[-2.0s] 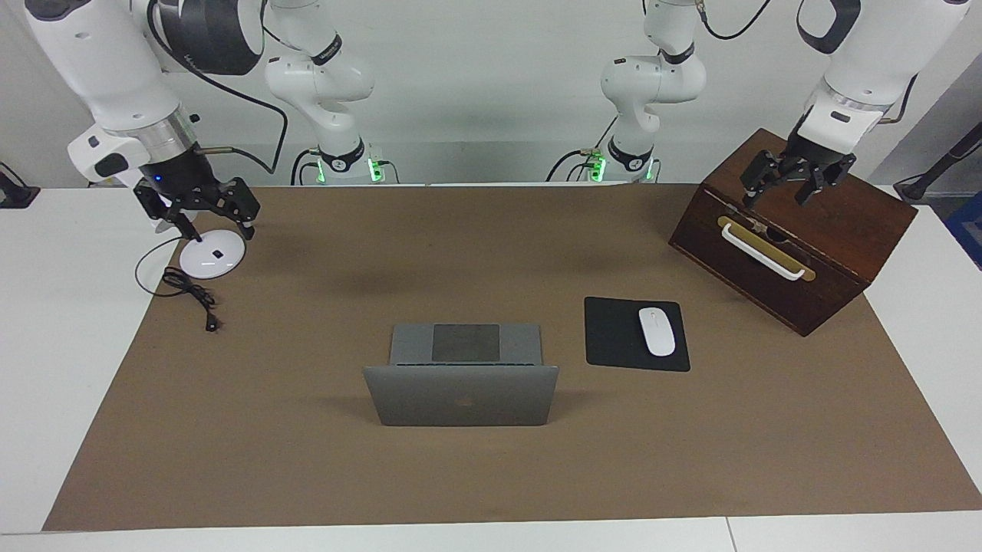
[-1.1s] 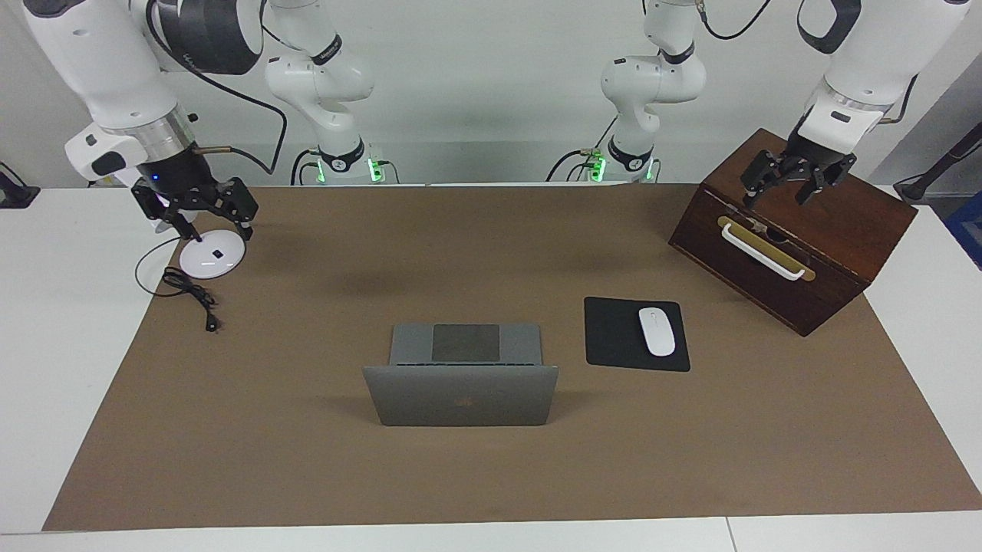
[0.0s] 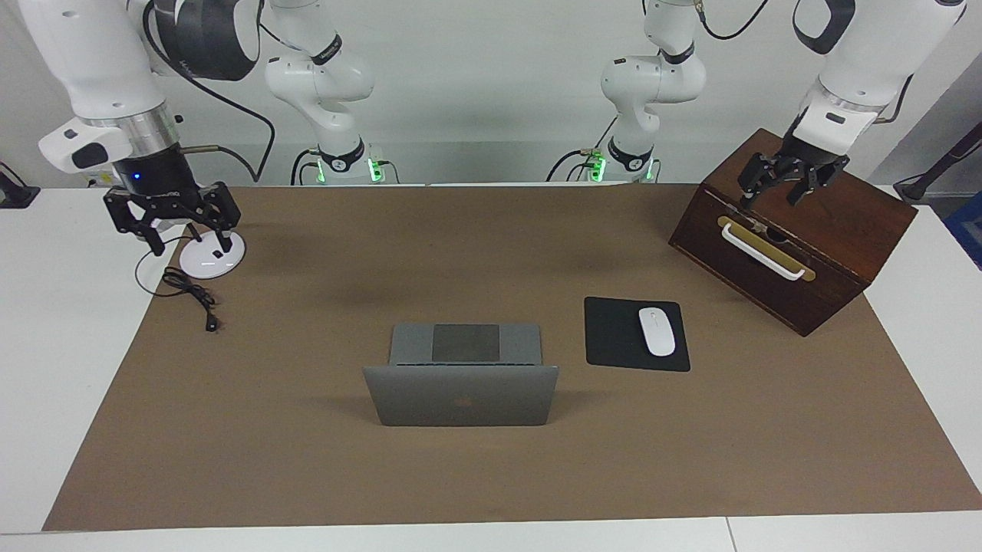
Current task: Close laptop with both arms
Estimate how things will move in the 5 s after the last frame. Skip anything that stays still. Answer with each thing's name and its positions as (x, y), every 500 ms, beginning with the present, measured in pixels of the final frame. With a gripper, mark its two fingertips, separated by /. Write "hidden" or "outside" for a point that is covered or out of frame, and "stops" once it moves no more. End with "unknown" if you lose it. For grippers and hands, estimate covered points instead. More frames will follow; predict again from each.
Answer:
robot's left gripper: (748, 204)/(791, 200) (773, 213)/(776, 213) (764, 242)/(764, 242) (710, 286)/(710, 286) (613, 305)/(613, 305) (561, 308)/(561, 308) (528, 315)/(528, 315) (524, 321)/(524, 321) (526, 324)/(526, 324) stops
robot's right gripper: (164, 251)/(226, 248) (152, 295)/(221, 288) (208, 349)/(234, 345) (274, 389)/(300, 386) (335, 415)/(358, 415) (393, 411)/(394, 411) (434, 405)/(434, 405) (439, 422)/(440, 422) (458, 417)/(459, 417) (473, 403)/(473, 403) (482, 393)/(482, 393)

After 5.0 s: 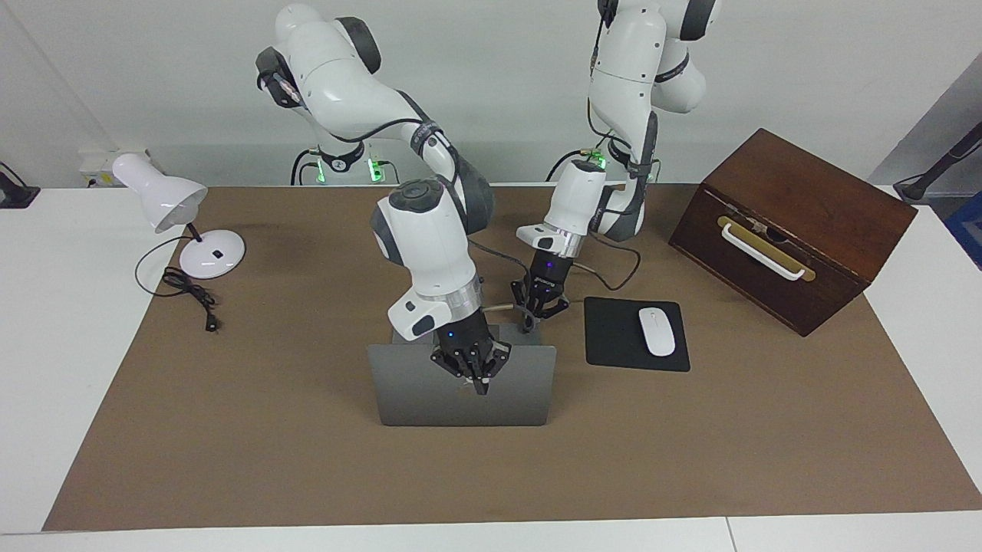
robot's left gripper: (527, 332)/(527, 332) (532, 335)/(532, 335) (532, 335)/(532, 335) (532, 335)/(532, 335) (532, 335)/(532, 335) (531, 335)/(532, 335) (531, 335)/(532, 335) (531, 335)/(532, 335) (537, 337)/(538, 337) (563, 314)/(564, 314) (603, 279)/(604, 279)
robot's right gripper: (482, 392)/(482, 392) (486, 371)/(486, 371) (472, 351)/(472, 351) (464, 335)/(465, 335) (457, 322)/(457, 322) (455, 321)/(455, 321) (455, 322)/(455, 322) (452, 316)/(452, 316) (369, 301)/(369, 301) (273, 284)/(274, 284) (189, 272)/(233, 268)

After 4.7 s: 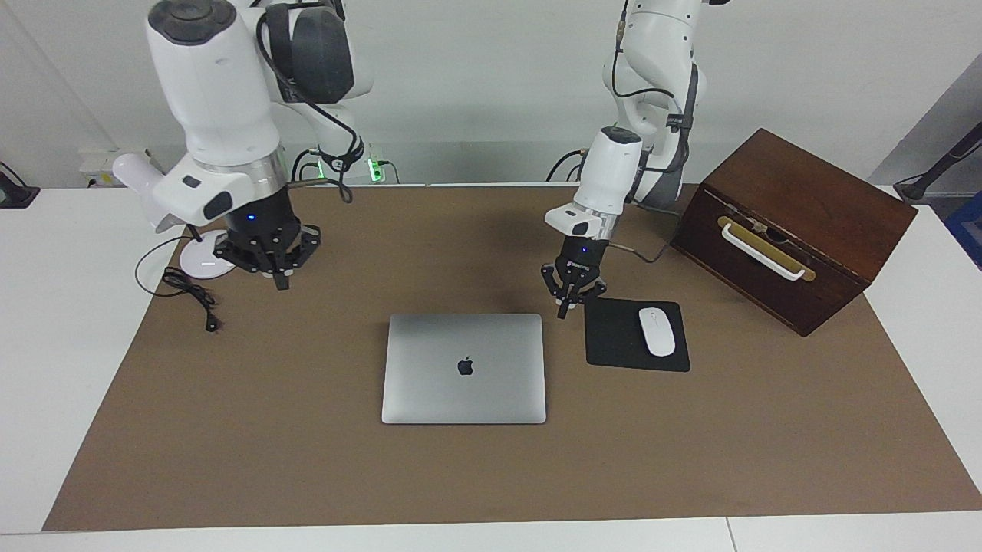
robot's left gripper: (569, 303)/(570, 303) (621, 267)/(622, 267) (654, 236)/(691, 240) (721, 218)/(768, 216) (743, 208)/(789, 203) (754, 189)/(803, 184) (756, 197)/(804, 192) stops
robot's right gripper: (237, 278)/(244, 277) (177, 266)/(235, 262) (163, 251)/(223, 250) (170, 239)/(229, 237) (173, 229)/(233, 227) (175, 227)/(234, 225) (180, 226)/(241, 224) (179, 226)/(239, 224) (178, 227)/(238, 224) (183, 221)/(242, 219) (184, 218)/(243, 216)

